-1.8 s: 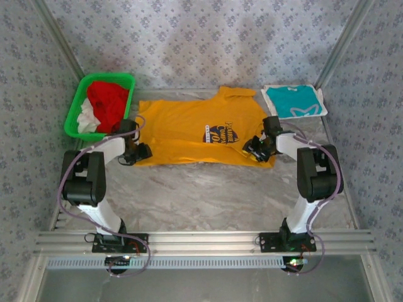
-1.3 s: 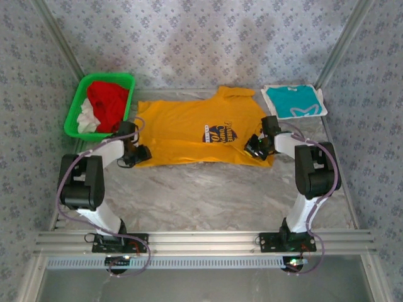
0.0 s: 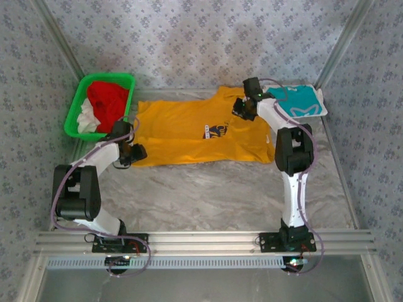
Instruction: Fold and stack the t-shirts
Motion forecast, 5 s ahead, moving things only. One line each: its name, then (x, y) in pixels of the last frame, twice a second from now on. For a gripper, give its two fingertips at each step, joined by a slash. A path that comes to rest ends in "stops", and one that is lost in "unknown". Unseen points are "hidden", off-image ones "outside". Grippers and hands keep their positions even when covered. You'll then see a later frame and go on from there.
robot's left gripper: (133, 160)/(143, 156) (132, 144)/(142, 140) (137, 136)/(148, 133) (143, 137)/(143, 137) (136, 130)/(136, 130) (133, 132)/(141, 131) (138, 137)/(144, 136) (141, 140)/(145, 139) (142, 140)/(142, 139) stops
robot's right gripper: (235, 113)/(238, 114) (245, 119)/(252, 122) (255, 135)/(262, 138) (256, 134)/(263, 137) (258, 136)/(264, 140) (258, 139)/(264, 142) stops

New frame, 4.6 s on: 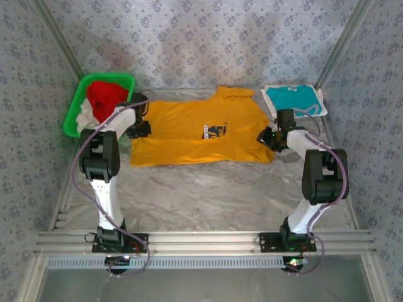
orange t-shirt: (204, 130) (204, 130) (204, 130) (204, 130) (201, 129) (199, 128) (199, 129) (201, 132) (202, 136) (204, 145) (206, 154)
robot's left gripper: (139, 137)/(142, 136) (136, 137)/(143, 136) (138, 138)/(143, 138) (140, 138)/(140, 138) (134, 134)/(134, 134) (128, 138)/(137, 137) (144, 132)/(157, 131) (145, 158)/(154, 155) (148, 167)/(157, 164) (144, 194)/(154, 190) (137, 136)/(149, 130)
robot's right gripper: (260, 140)/(265, 144) (260, 140)/(266, 144) (260, 140)/(265, 145) (260, 140)/(265, 145) (261, 140)/(266, 145) (261, 142)/(266, 146) (247, 141)/(251, 142) (249, 144)/(249, 144) (257, 157)/(257, 157) (267, 180)/(267, 180) (268, 127)/(271, 129)

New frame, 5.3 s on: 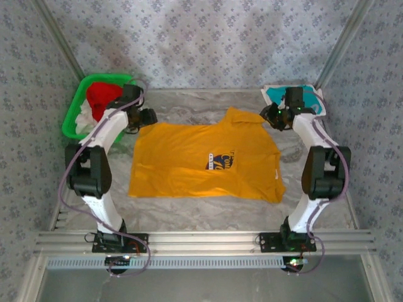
orange t-shirt: (207, 159) (207, 159) (207, 159) (207, 159) (207, 159) (207, 159) (207, 159) (207, 159) (209, 158) (214, 154) (214, 150)
robot's left gripper: (139, 124)/(152, 120) (141, 128)/(154, 124) (142, 129)/(155, 124) (142, 129)/(155, 125) (142, 131)/(155, 127) (141, 128)/(155, 124) (141, 127)/(155, 123) (142, 124)/(154, 121) (139, 122)/(152, 119) (143, 120)/(156, 117) (154, 118)/(163, 116)
robot's right gripper: (262, 115)/(266, 120) (256, 115)/(261, 121) (248, 117)/(253, 123) (246, 116)/(251, 122) (246, 115)/(251, 121) (260, 115)/(265, 121) (259, 116)/(263, 121) (261, 115)/(261, 115) (268, 106)/(268, 106) (271, 98)/(271, 98) (267, 104)/(268, 105)

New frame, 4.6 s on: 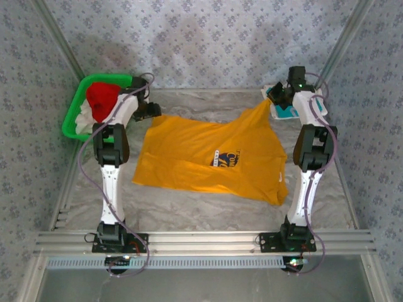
orange t-shirt: (215, 154) (214, 149) (213, 145) (212, 142) (210, 141) (209, 143) (209, 147) (209, 148) (209, 151) stops
robot's left gripper: (145, 119)/(157, 116) (156, 118)/(161, 117) (153, 116)/(153, 116) (148, 103)/(148, 103) (142, 111)/(142, 111) (141, 112)/(141, 112) (138, 121)/(138, 121) (137, 128)/(137, 128) (137, 115)/(137, 115) (140, 118)/(140, 118) (137, 132)/(137, 132)
robot's right gripper: (270, 98)/(270, 98) (267, 104)/(268, 104) (267, 91)/(267, 91) (265, 82)/(265, 82) (264, 95)/(264, 96) (270, 93)/(270, 94) (270, 104)/(271, 104) (272, 111)/(273, 111) (275, 108)/(275, 109) (275, 109)/(275, 109) (275, 123)/(275, 123)

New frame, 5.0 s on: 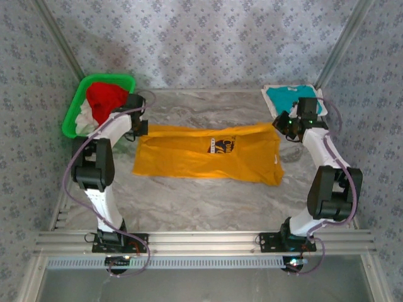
robot's left gripper: (137, 132)/(137, 132) (131, 142)/(139, 142) (134, 129)/(143, 129) (142, 142)/(151, 142) (143, 150)/(151, 150) (142, 145)/(150, 144) (140, 147)/(149, 146) (140, 147)/(149, 147) (140, 148)/(149, 147) (148, 141)/(158, 141) (148, 142)/(157, 143)
robot's right gripper: (275, 123)/(275, 123) (277, 134)/(279, 136) (277, 132)/(280, 135) (250, 130)/(256, 132) (242, 138)/(248, 140) (245, 144)/(246, 144) (245, 156)/(245, 157) (247, 160)/(248, 160) (241, 176)/(245, 177) (255, 162)/(261, 165) (252, 162)/(258, 167)

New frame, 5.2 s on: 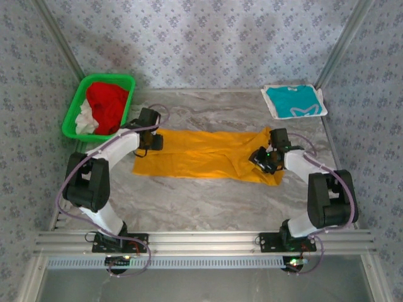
orange t-shirt: (209, 155) (209, 155) (209, 155) (209, 155) (209, 156) (210, 156) (209, 155) (206, 153) (201, 150) (195, 152) (190, 157)
robot's left gripper: (148, 144)/(158, 144) (149, 144)/(158, 145) (149, 144)/(159, 145) (148, 143)/(158, 143) (148, 145)/(158, 145) (153, 145)/(162, 145) (150, 145)/(157, 143) (150, 155)/(155, 153) (164, 185)/(169, 183) (168, 197)/(173, 195) (155, 166)/(164, 163)
robot's right gripper: (251, 161)/(256, 166) (250, 165)/(256, 170) (251, 165)/(255, 169) (251, 165)/(251, 165) (250, 171)/(254, 176) (258, 162)/(259, 163) (255, 174)/(255, 175) (252, 163)/(253, 163) (240, 138)/(240, 139) (235, 112)/(236, 113) (232, 108)/(234, 109)

